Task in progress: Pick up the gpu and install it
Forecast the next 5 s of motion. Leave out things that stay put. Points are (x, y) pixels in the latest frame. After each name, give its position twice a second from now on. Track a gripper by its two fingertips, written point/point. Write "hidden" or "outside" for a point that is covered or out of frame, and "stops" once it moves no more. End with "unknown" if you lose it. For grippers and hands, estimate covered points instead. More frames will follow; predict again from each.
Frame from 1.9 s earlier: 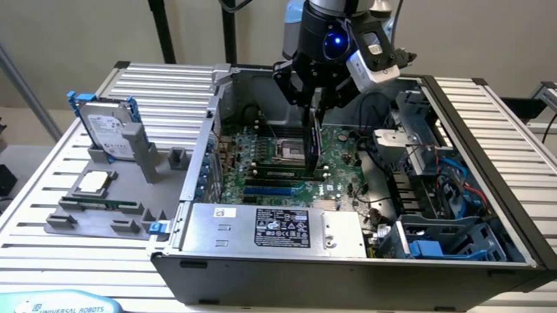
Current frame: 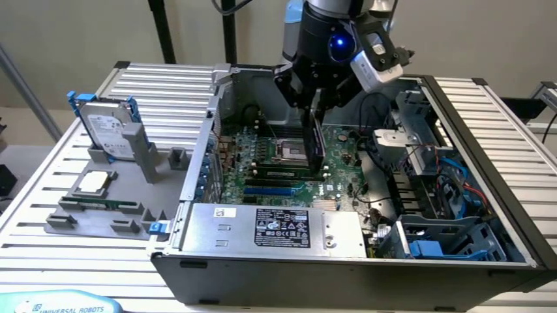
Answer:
gripper: (316, 124)/(305, 124) (315, 125)/(304, 126) (314, 125)/(304, 127) (313, 126)/(304, 128) (312, 127)/(303, 130) (312, 128)/(303, 131) (311, 129)/(303, 133) (310, 130)/(302, 135) (309, 132)/(302, 137) stops

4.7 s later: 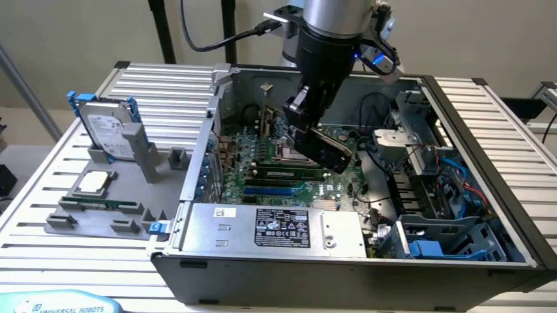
black graphics card: (305, 138) (305, 139) (304, 141) (303, 142) (299, 144) (295, 145) (291, 147) (287, 149) (285, 152) (283, 155) (281, 159)
gripper: (308, 134)/(302, 140) (307, 135)/(302, 142) (306, 137)/(302, 144) (305, 139)/(302, 145) (304, 140)/(303, 147) (301, 142)/(300, 149) (291, 143)/(290, 150) (287, 145)/(286, 153) (287, 148)/(286, 155) (286, 150)/(285, 158) (280, 153)/(280, 160)

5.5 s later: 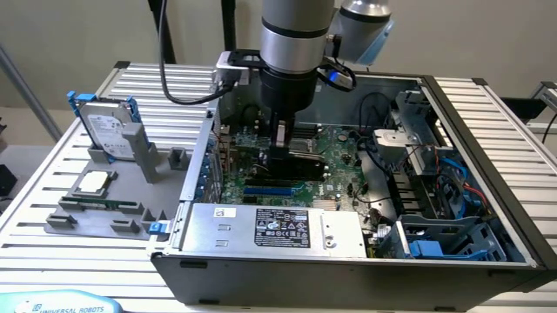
black graphics card: (277, 163) (273, 167) (269, 170) (267, 171) stops
gripper: (277, 157)/(276, 164) (273, 162)/(272, 169) (269, 165)/(269, 173) (267, 166)/(267, 174) stops

